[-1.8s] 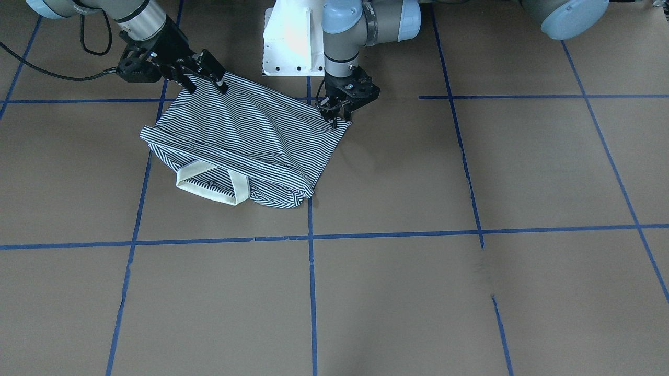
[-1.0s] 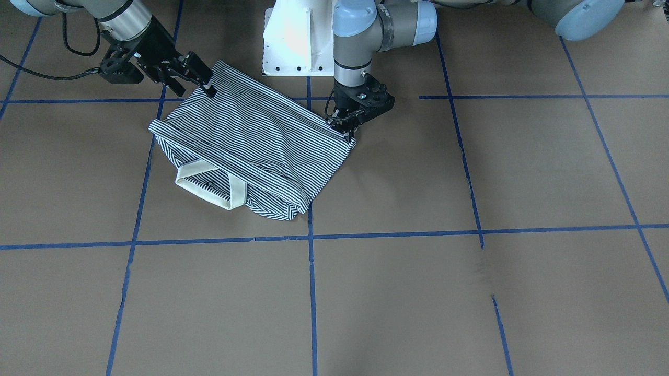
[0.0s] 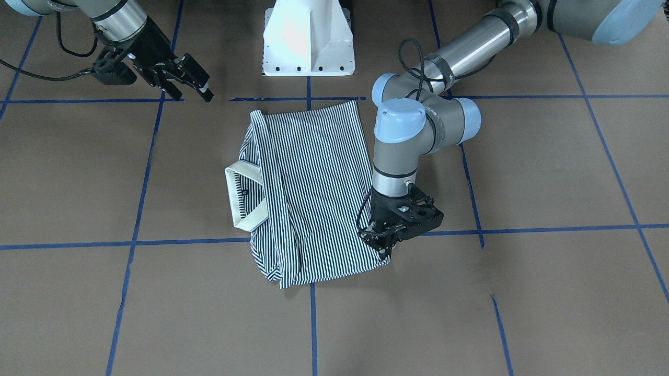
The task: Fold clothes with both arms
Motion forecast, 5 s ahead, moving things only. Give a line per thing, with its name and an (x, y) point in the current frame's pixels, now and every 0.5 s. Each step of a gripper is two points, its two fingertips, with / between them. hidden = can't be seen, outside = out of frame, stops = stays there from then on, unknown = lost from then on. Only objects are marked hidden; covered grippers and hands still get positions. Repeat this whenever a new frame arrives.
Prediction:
striped shirt with white collar: (309, 193) (315, 202) (320, 212) (324, 219) stops
robot's left gripper: (385, 256)/(384, 257) (384, 297)/(383, 297) (418, 310)/(396, 316) (437, 277)/(399, 283) (438, 221)/(399, 224) (430, 202)/(391, 205) (428, 202)/(389, 204) (427, 202)/(388, 204) (426, 202)/(387, 203) (422, 201)/(383, 202) (420, 200)/(381, 200)
robot's right gripper: (210, 100)/(181, 99) (211, 100)/(182, 100) (211, 113)/(181, 112) (240, 142)/(203, 140) (288, 153)/(250, 152) (299, 142)/(263, 140) (297, 142)/(262, 142) (291, 140)/(257, 140) (284, 139)/(250, 139) (259, 141)/(224, 140) (246, 147)/(208, 149)

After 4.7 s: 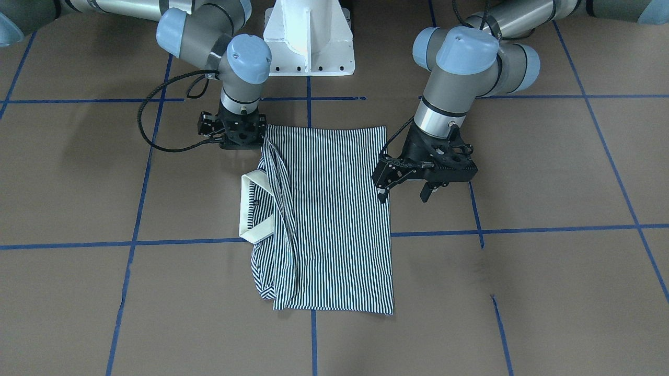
robot's right gripper: (247, 141)/(212, 141) (259, 153)/(221, 156) (291, 166)/(256, 170) (288, 165)/(254, 169) (282, 170)/(248, 174) (255, 184)/(219, 188) (227, 188)/(187, 195) (275, 235)/(234, 244) (300, 243)/(261, 252) (292, 241)/(255, 251) (275, 252)/(236, 263)

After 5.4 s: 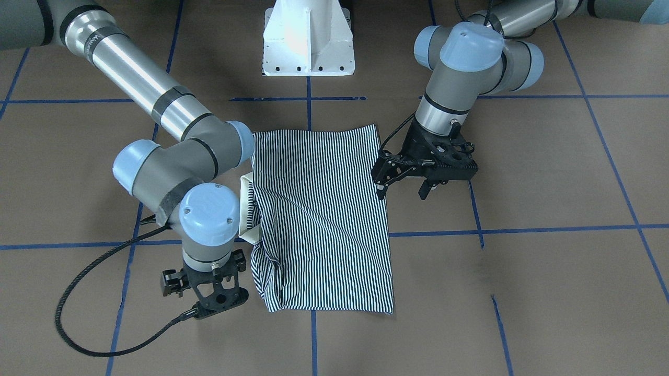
robot's left gripper: (419, 198)/(380, 198) (419, 198)/(380, 198) (421, 198)/(382, 198) (431, 200)/(392, 200) (432, 200)/(393, 201) (429, 197)/(390, 196) (427, 190)/(389, 190) (397, 152)/(367, 161) (376, 114)/(351, 130) (379, 119)/(354, 135) (382, 127)/(358, 143)
robot's right gripper: (230, 277)/(187, 291) (244, 280)/(198, 295) (285, 268)/(243, 280) (291, 271)/(251, 281) (275, 278)/(235, 287) (224, 301)/(179, 314) (235, 287)/(188, 300) (241, 216)/(196, 220) (244, 190)/(201, 191) stops

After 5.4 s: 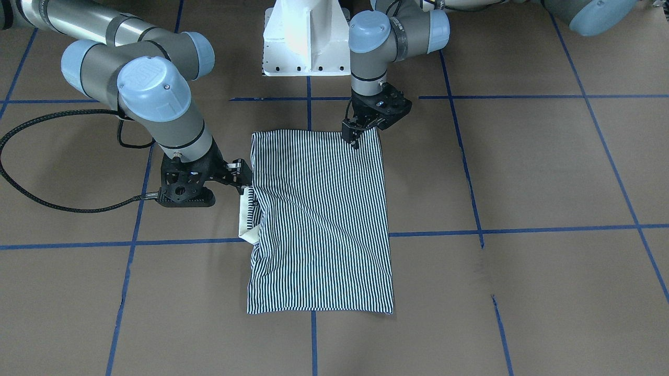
robot's left gripper: (379, 131)/(355, 148) (379, 134)/(357, 150) (379, 134)/(358, 149) (376, 138)/(362, 147) (369, 142)/(369, 143) (370, 135)/(369, 135) stops
robot's right gripper: (242, 191)/(200, 192) (241, 191)/(199, 192) (240, 192)/(199, 192) (240, 192)/(198, 192) (240, 192)/(198, 192) (242, 190)/(201, 188) (267, 165)/(230, 157) (289, 145)/(260, 130) (289, 148)/(264, 130) stops

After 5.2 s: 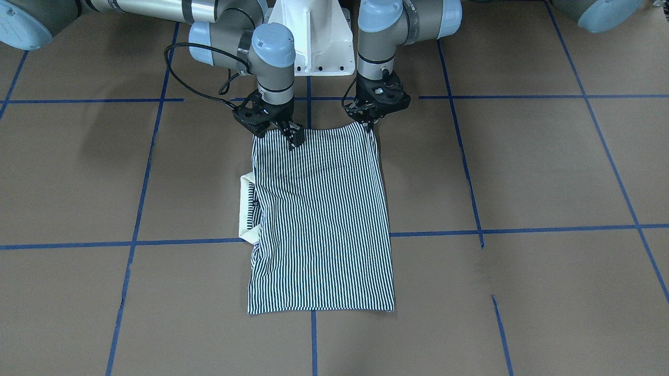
striped shirt with white collar: (320, 220) (320, 220) (320, 220) (320, 220) (320, 219) (322, 211) (323, 195) (325, 179) (326, 189) (327, 199) (328, 208)
robot's left gripper: (368, 132)/(368, 132) (368, 131)/(367, 132) (368, 131)/(367, 131) (367, 131)/(367, 131) (367, 131)/(367, 131) (356, 109)/(355, 109) (349, 84)/(348, 84) (362, 104)/(361, 104) (372, 124)/(371, 124) (383, 153)/(382, 153) (427, 223)/(417, 227)
robot's right gripper: (292, 148)/(268, 129) (288, 147)/(270, 133) (290, 146)/(272, 133) (289, 143)/(281, 137) (287, 142)/(285, 141) (286, 123)/(284, 122) (285, 102)/(283, 101) (281, 118)/(279, 118) (289, 141)/(287, 140) (295, 173)/(293, 173) (311, 254)/(299, 248)

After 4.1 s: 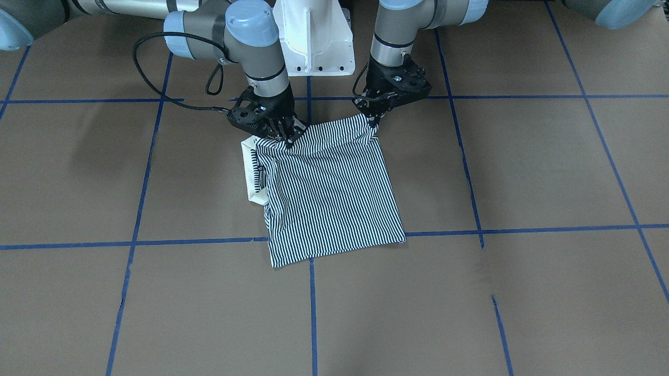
striped shirt with white collar: (326, 191) (327, 201) (328, 210) stops
robot's left gripper: (373, 127)/(372, 128) (386, 164)/(385, 165) (439, 230)/(425, 236) (459, 229)/(424, 241) (495, 235)/(455, 242) outside/(617, 232) outside outside outside outside outside
robot's right gripper: (291, 146)/(289, 146) (298, 183)/(296, 182) (309, 268)/(292, 260) (291, 302)/(253, 285) (184, 312)/(135, 302) outside outside outside outside outside outside

